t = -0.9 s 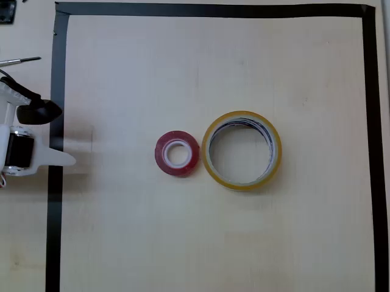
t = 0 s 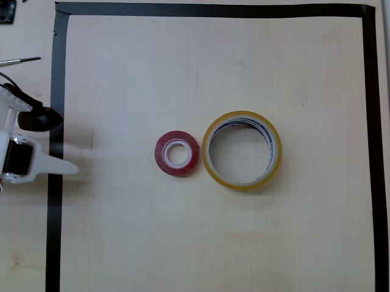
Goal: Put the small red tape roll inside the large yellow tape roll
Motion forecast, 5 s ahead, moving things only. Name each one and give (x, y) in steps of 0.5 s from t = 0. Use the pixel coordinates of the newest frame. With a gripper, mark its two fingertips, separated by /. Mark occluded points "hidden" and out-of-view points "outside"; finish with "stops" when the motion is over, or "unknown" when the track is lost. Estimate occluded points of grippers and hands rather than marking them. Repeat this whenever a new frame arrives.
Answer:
small red tape roll: (177, 153) (177, 153) (177, 153) (177, 153) (177, 153) (204, 137) (213, 142) (223, 146) (232, 150) stops
gripper: (74, 168)/(77, 168) (99, 150)/(117, 145) (142, 157)/(166, 153) (154, 159)/(176, 154) (158, 159)/(166, 158) (181, 143)/(189, 142) (210, 148)/(218, 147) (211, 159)/(244, 156) (162, 142)/(163, 142) (71, 165)/(71, 165) (75, 156)/(75, 156)

